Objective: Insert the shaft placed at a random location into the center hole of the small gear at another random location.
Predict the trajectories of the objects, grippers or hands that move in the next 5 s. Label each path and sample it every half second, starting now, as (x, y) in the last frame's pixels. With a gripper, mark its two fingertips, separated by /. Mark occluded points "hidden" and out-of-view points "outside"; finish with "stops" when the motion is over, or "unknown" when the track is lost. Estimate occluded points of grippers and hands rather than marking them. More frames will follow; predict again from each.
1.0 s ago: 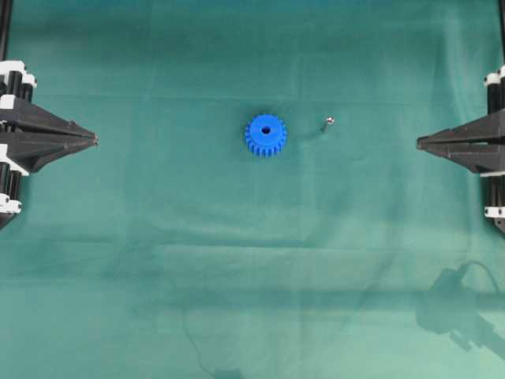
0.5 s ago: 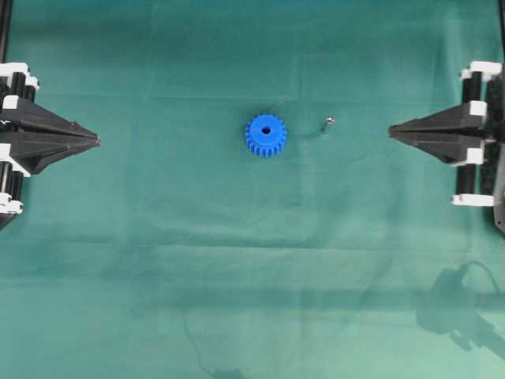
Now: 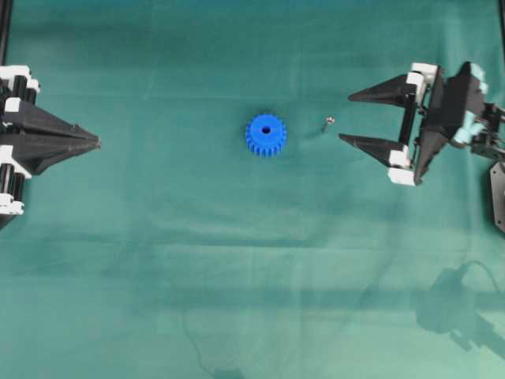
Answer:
small metal shaft: (328, 124) (328, 124) (328, 124) (327, 121) (325, 112) (308, 112) (270, 114) (265, 118) stops
robot's right gripper: (331, 135)/(342, 90) (317, 131)/(331, 95) (310, 126)/(320, 102) (312, 119)/(317, 107) (315, 109)/(319, 96) (289, 110)/(293, 97) (251, 112)/(256, 99) (249, 118)/(253, 105) (247, 121)/(251, 109) (246, 113)/(250, 100) (246, 116)/(250, 103)

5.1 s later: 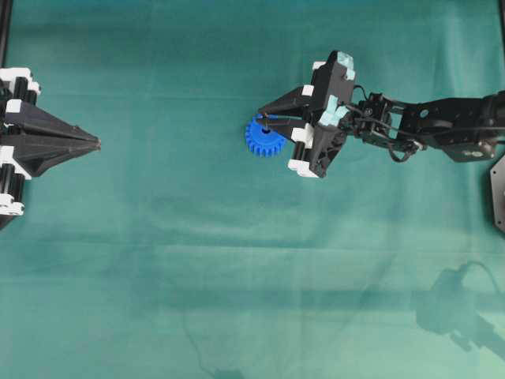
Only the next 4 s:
small metal shaft: (263, 120) (264, 126) (265, 130) (265, 130) (266, 130) hidden (266, 130) stops
robot's right gripper: (245, 117)/(250, 104) (246, 123)/(251, 111) (247, 129)/(252, 117) (247, 129)/(252, 117) (241, 138)/(254, 99) (251, 125)/(263, 82) (293, 136)/(304, 93) (335, 143)/(344, 99) (335, 143)/(344, 98)

